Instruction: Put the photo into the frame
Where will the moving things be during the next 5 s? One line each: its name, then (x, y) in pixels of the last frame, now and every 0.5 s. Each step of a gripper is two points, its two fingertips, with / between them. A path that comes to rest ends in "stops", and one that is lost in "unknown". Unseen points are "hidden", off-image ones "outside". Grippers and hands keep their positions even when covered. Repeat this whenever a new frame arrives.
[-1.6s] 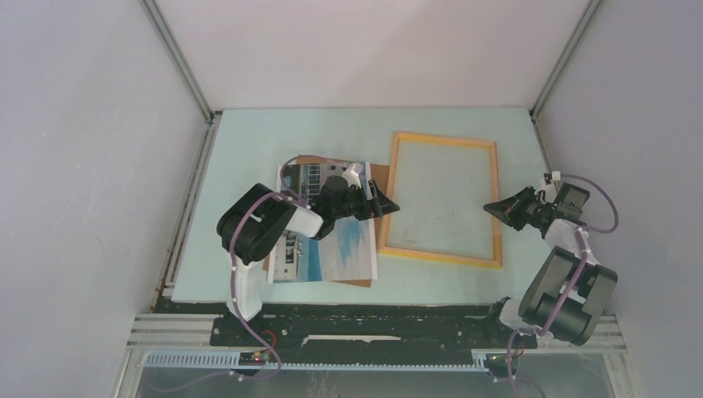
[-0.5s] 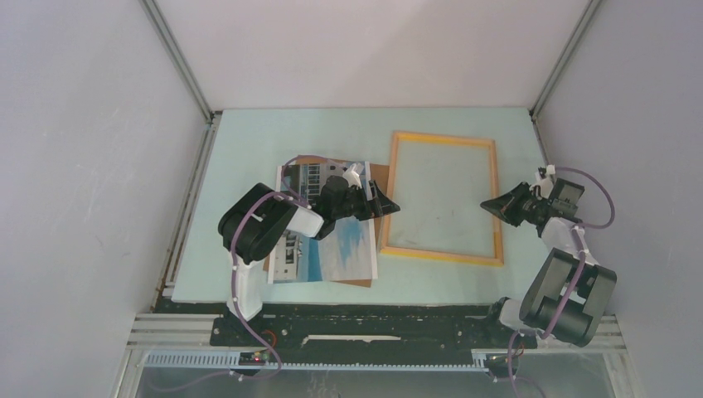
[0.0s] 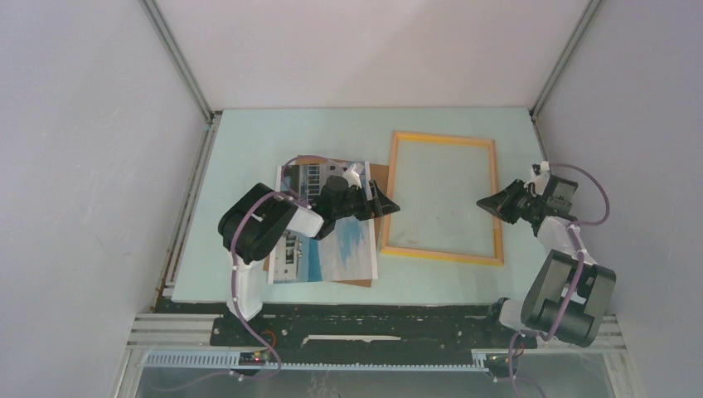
robot's left gripper: (383, 211)/(399, 208) (383, 211)/(399, 208) (383, 211)/(399, 208) (383, 211)/(399, 208) (383, 211)/(399, 208) (383, 211)/(399, 208) (383, 211)/(399, 208) (383, 211)/(399, 208) (381, 211)/(398, 207) (373, 154)/(393, 145) (368, 161)/(380, 156)
robot's right gripper: (478, 202)/(479, 202) (476, 199)/(476, 200) (474, 200)/(476, 201) (472, 200)/(482, 206) (467, 202)/(483, 212) (466, 204)/(486, 215) (469, 199)/(494, 211) (469, 201)/(495, 212) (473, 190)/(490, 204) (472, 185)/(482, 197) (474, 185)/(482, 195)

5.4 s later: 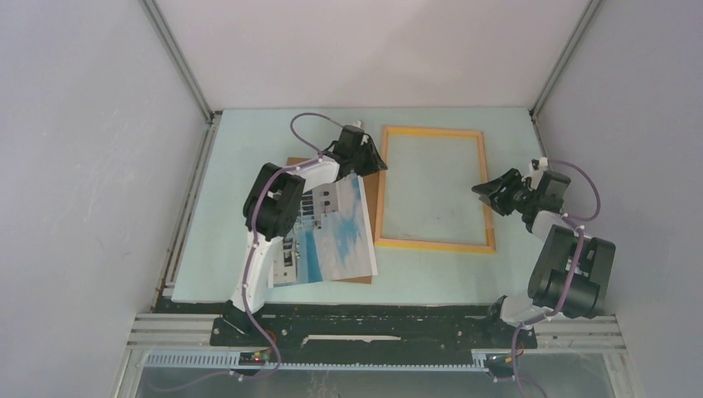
robot's right gripper: (474, 187)/(480, 195) (475, 192)/(475, 193) (473, 189)/(473, 189) (474, 186)/(474, 186) (472, 185)/(472, 185) (472, 186)/(473, 188) (470, 171)/(479, 184) (464, 167)/(473, 177) (469, 152)/(476, 160) (468, 150)/(468, 150) (470, 151)/(470, 151)

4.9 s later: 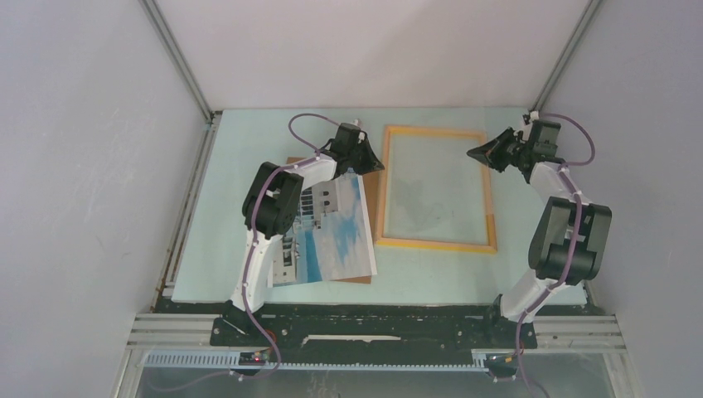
robot's right gripper: (469, 152)/(469, 152) (467, 144)/(467, 144) (460, 144)/(460, 144) stops

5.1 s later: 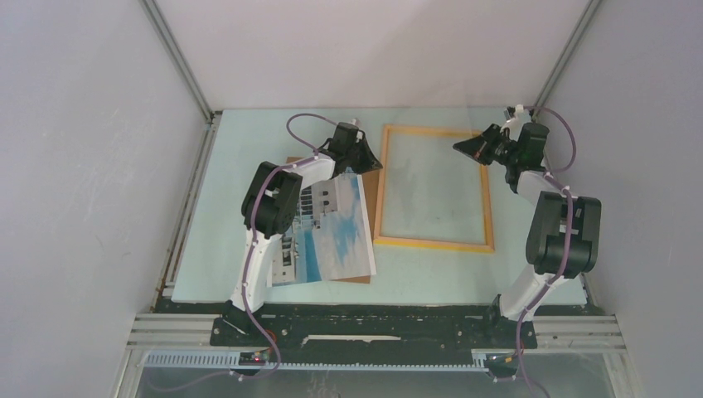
clear pane: (428, 168) (429, 173) (432, 179) (433, 186) (433, 189) stops
robot's right gripper: (454, 145)/(454, 145) (457, 151)/(457, 151) (461, 158)/(462, 159) (459, 166)/(461, 168) (456, 165)/(464, 172) (454, 168)/(465, 176) (454, 169)/(465, 178) (453, 171)/(465, 179) (453, 172)/(465, 180) (450, 171)/(467, 182) (456, 171)/(477, 183)

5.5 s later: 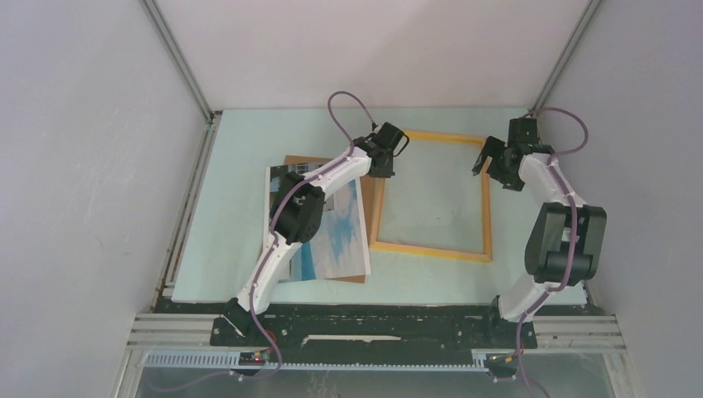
robot's left gripper: (381, 176)/(384, 176) (379, 177)/(397, 178) (349, 154)/(371, 152) (304, 168)/(328, 162) (285, 231)/(309, 221) (297, 242)/(321, 231) (305, 245)/(328, 233) stops
robot's right gripper: (476, 174)/(502, 185) (457, 193)/(483, 204) (421, 226)/(447, 232) (357, 256)/(378, 252) (348, 242)/(367, 239) (363, 250)/(384, 248) (351, 257)/(366, 259) (351, 255)/(364, 259) (356, 257)/(370, 262) (354, 257)/(364, 263) (351, 250)/(361, 256)

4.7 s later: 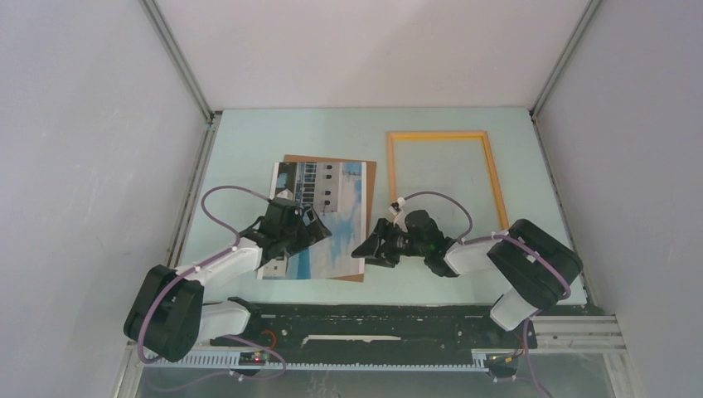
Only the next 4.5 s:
photo of building and sky: (316, 219) (316, 219) (316, 219) (318, 215) (355, 200) (449, 163) (479, 181) (479, 197) (470, 198) (470, 207)
robot's left gripper: (306, 245)/(328, 233) (306, 245)/(329, 233) (307, 244)/(330, 233) (309, 242)/(332, 232) (304, 214)/(328, 206) (307, 197)/(332, 187) (332, 181)/(356, 172) (350, 165)/(374, 160) (327, 166)/(350, 159) (323, 168)/(346, 158)
robot's right gripper: (352, 253)/(362, 259) (349, 245)/(358, 252) (344, 233)/(350, 238) (345, 225)/(345, 225) (355, 208)/(355, 208) (455, 173)/(455, 173) (507, 177)/(507, 177) (483, 166)/(483, 166) (441, 182)/(441, 182) (442, 197)/(442, 197)

